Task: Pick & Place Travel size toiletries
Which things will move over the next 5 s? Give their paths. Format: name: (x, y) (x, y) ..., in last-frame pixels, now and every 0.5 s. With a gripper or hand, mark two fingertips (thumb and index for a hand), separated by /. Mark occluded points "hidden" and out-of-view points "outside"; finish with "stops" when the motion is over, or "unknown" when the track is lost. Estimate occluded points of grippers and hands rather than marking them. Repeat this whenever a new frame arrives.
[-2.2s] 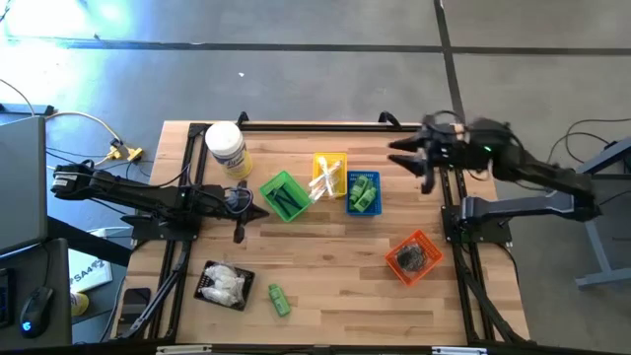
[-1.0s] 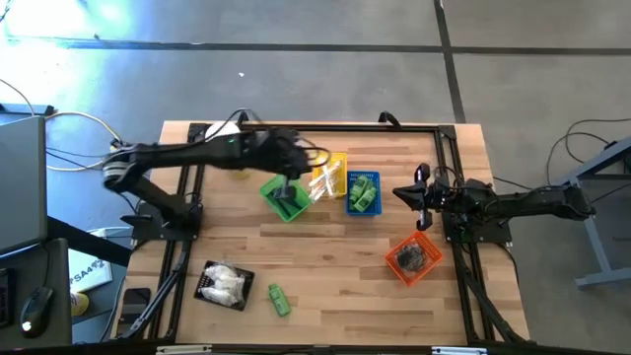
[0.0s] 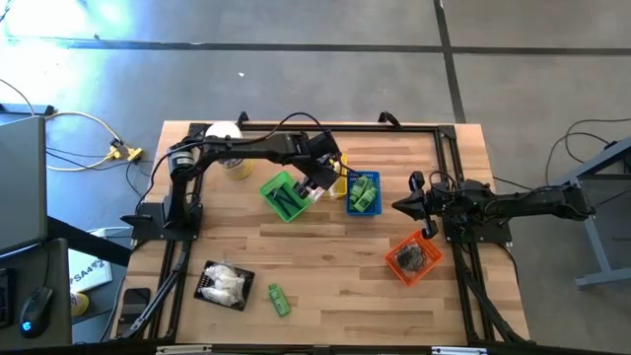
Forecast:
plastic-wrapped white toothbrush: (327, 177) (327, 177) (328, 177) (334, 177) (338, 177) hidden hidden (317, 151) (323, 157) (329, 167) hidden
robot's left gripper: (331, 178)/(326, 184) (334, 179)/(328, 185) (332, 181)/(327, 186) (333, 181)/(332, 181) (351, 182)/(351, 182) (343, 168)/(343, 169) (327, 152)/(327, 152) (319, 145)/(320, 146) (329, 150)/(333, 155) (335, 164)/(335, 165) (343, 166)/(344, 166)

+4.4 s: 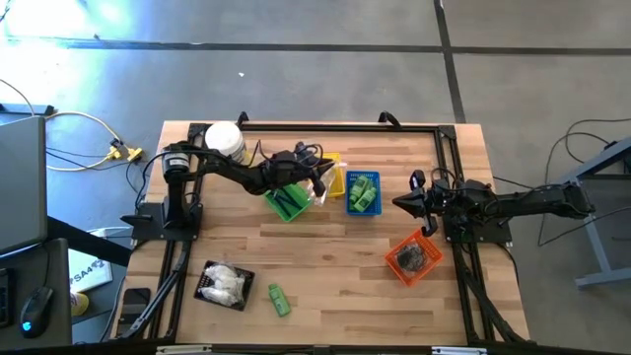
robot's left gripper: (334, 161)/(335, 164) (340, 169)/(340, 170) (346, 167)/(346, 178) (347, 158)/(347, 176) (347, 160)/(346, 174) (346, 166)/(346, 167) (348, 180)/(348, 181) (342, 203)/(342, 203) (334, 203)/(334, 203) (322, 198)/(322, 198) (324, 198)/(323, 198)

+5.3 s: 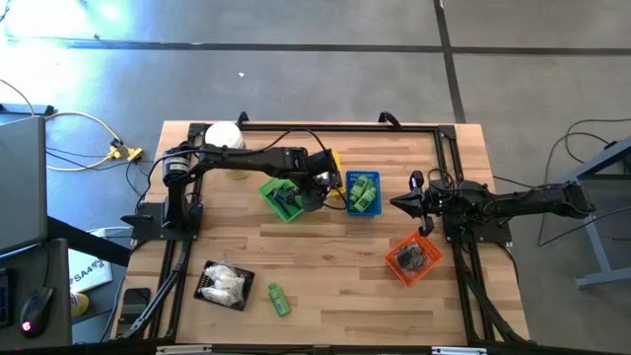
robot's left gripper: (325, 199)/(323, 200) (327, 196)/(321, 199) (328, 193)/(320, 198) (311, 207)/(309, 209) (258, 236)/(258, 236) (255, 222)/(255, 223) (244, 213)/(244, 213) (246, 216)/(246, 216) stops
robot's right gripper: (390, 201)/(390, 201) (390, 201)/(390, 201) (391, 201)/(391, 201) (391, 202)/(391, 202) (391, 203)/(391, 203) (391, 201)/(391, 201) (389, 204)/(389, 204) (385, 207)/(385, 207) (357, 221)/(357, 221) (312, 260)/(311, 260) (302, 273)/(300, 262)

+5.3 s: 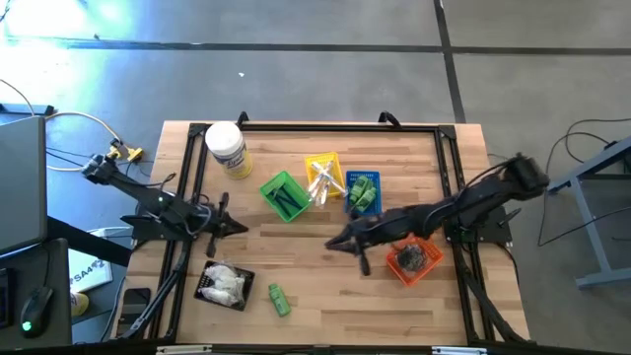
small green bottle: (279, 300) (279, 300) (279, 300) (279, 300) (279, 300) (279, 300) (282, 298) (286, 254) (292, 198) (319, 193) (346, 196)
robot's left gripper: (248, 231)/(248, 231) (260, 252)/(260, 253) (279, 276)/(270, 288) (283, 295)/(270, 308) (284, 294)/(271, 305) (284, 295)/(273, 305) (285, 296)/(277, 303) (289, 249)/(282, 259) (299, 198)/(295, 209) (326, 189)/(325, 200) (348, 192)/(346, 204)
robot's right gripper: (325, 250)/(325, 247) (358, 226)/(358, 226) (372, 223)/(372, 223) (372, 225)/(372, 225) (372, 225)/(372, 225) (372, 226)/(372, 225) (372, 225)/(372, 225) (372, 225)/(372, 225) (371, 219)/(371, 217) (370, 215)/(371, 197) (362, 209)/(364, 182)

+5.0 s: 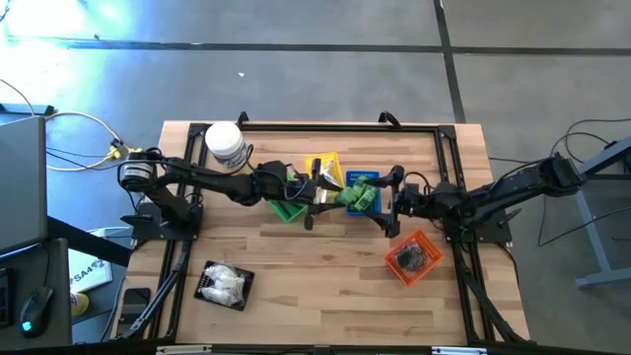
small green bottle: (346, 196) (348, 195) (347, 196) (346, 197) (349, 198) (359, 198) (379, 198) (398, 198) (404, 197) (391, 178) (363, 184)
robot's left gripper: (348, 192)/(346, 204) (349, 192)/(348, 204) (349, 195)/(347, 207) (348, 195)/(347, 208) (332, 187)/(328, 214) (280, 185)/(279, 197) (265, 201)/(265, 201) stops
robot's right gripper: (362, 209)/(364, 182) (345, 209)/(347, 181) (340, 203)/(341, 184) (340, 201)/(340, 189) (341, 201)/(342, 189) (344, 204)/(344, 192) (369, 205)/(367, 192) (395, 202)/(392, 189) (403, 200)/(402, 188) (385, 174)/(389, 166) (355, 178)/(361, 172)

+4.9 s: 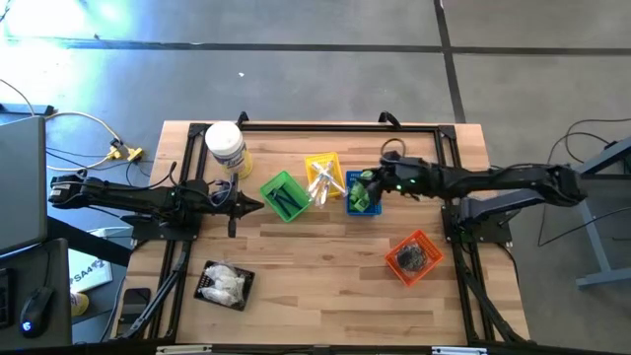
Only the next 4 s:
small green bottle: (363, 182) (365, 190) (373, 192) stops
human hand: outside outside outside outside outside outside (2, 326)/(22, 306) (13, 316)/(30, 293) (16, 314)/(34, 291)
robot's right gripper: (357, 177)/(362, 172) (358, 184)/(363, 181) (361, 184)/(363, 183) (387, 163)/(387, 160) (413, 183)/(413, 183) (397, 195)/(397, 195) (396, 197)/(396, 197) stops

